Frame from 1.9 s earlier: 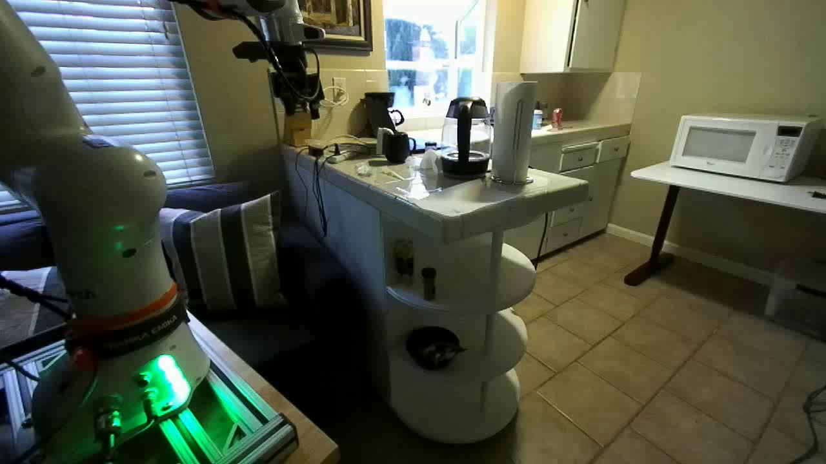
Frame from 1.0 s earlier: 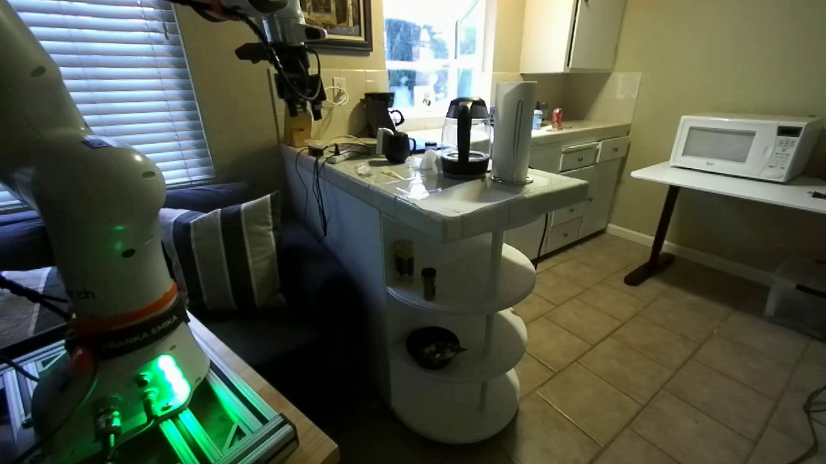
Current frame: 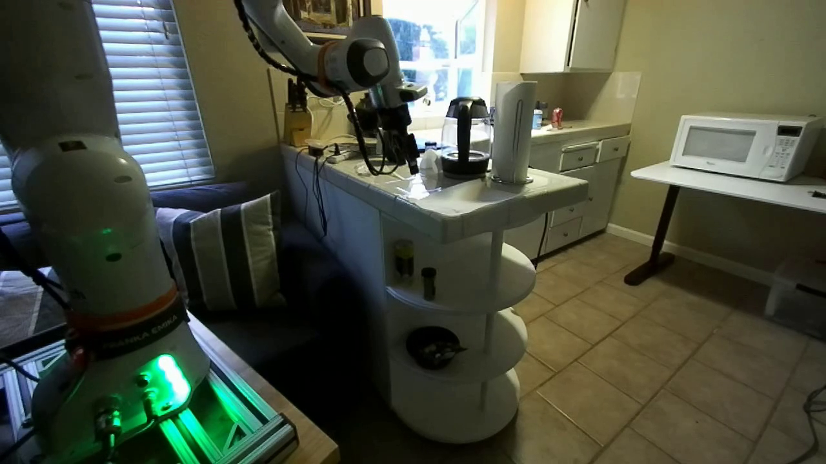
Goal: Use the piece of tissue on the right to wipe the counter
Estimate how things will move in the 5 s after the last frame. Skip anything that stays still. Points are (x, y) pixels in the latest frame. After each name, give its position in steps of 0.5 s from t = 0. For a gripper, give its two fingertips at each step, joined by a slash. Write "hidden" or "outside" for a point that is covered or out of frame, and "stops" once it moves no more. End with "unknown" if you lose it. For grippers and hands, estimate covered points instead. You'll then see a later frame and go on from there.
white paper tissue: (466, 197) (466, 197) (466, 197) (466, 197) (467, 197) (469, 196) (462, 191) (447, 179) (437, 180) (432, 190) (443, 196)
gripper: (414, 173)/(402, 165) (438, 187)/(426, 179) (439, 185)/(426, 177) (465, 184)/(449, 178) (477, 196)/(460, 191) (472, 202)/(462, 199) (462, 199)/(461, 199) (450, 179)/(450, 179) (436, 181)/(436, 181) (437, 182)/(432, 181) (440, 184)/(427, 182)

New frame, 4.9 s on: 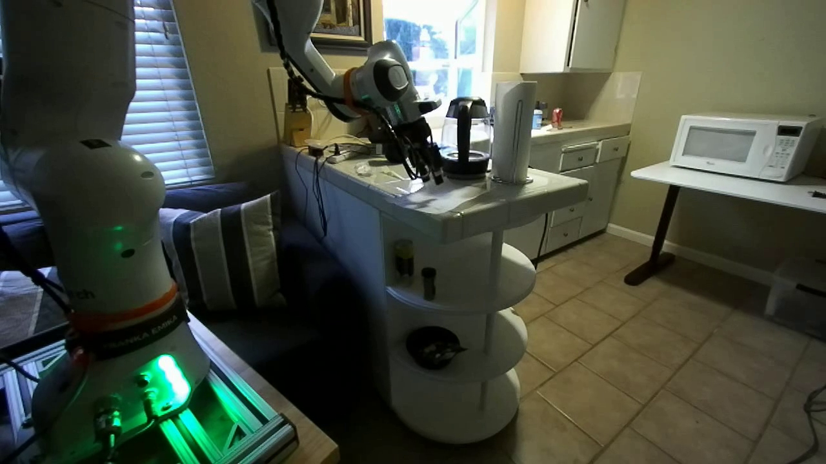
gripper: (440, 183)/(428, 181) (442, 194)/(431, 192) (443, 194)/(434, 193) (442, 199)/(432, 195) (442, 200)/(436, 198) (443, 198)/(435, 194) (439, 198)/(431, 195) (437, 199)/(431, 196) (434, 197)/(433, 197) (429, 188)/(429, 188) (409, 172)/(408, 172)

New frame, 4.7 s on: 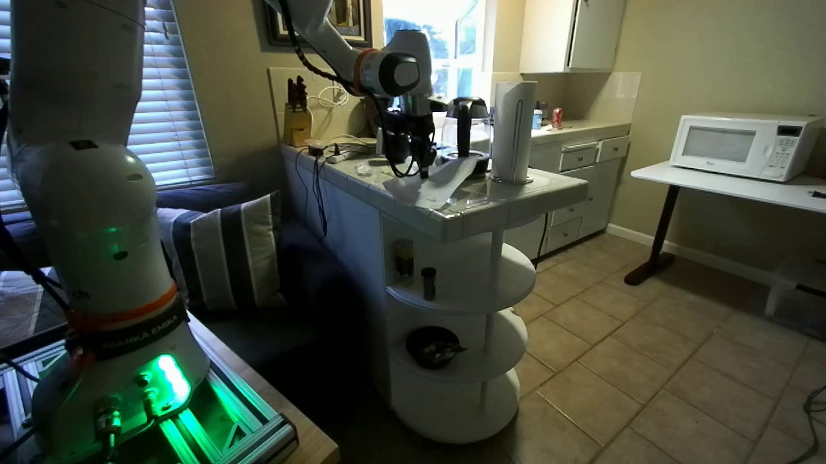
white paper tissue: (431, 183) (430, 186) (429, 189) (440, 191) (475, 193) (479, 193) (483, 193) (502, 192) (485, 192) (462, 193) (438, 194)
gripper: (425, 179)/(425, 179) (402, 176)/(402, 176) (406, 188)/(406, 187) (432, 192)/(431, 192) (463, 192)/(463, 192) (469, 189)/(469, 189) (469, 193)/(469, 193) (489, 194)/(489, 194) (474, 190)/(474, 190) (461, 192)/(460, 192) (427, 196)/(427, 195)

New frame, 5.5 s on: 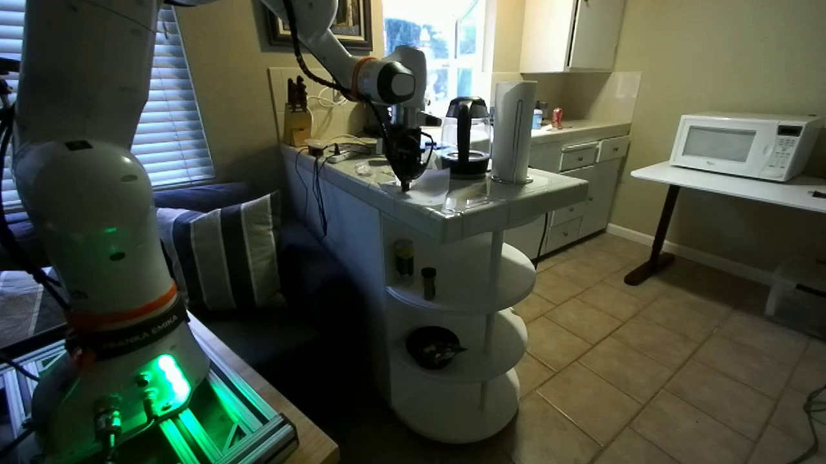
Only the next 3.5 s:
white paper tissue: (414, 189) (405, 183) (400, 178) (395, 172) (391, 166) (383, 177) (375, 187) (374, 188)
gripper: (405, 191)/(405, 191) (401, 185)/(401, 184) (405, 171)/(404, 171) (392, 154)/(392, 154) (394, 163)/(387, 159) (417, 152)/(399, 146) (415, 148)/(394, 143) (433, 165)/(412, 160)

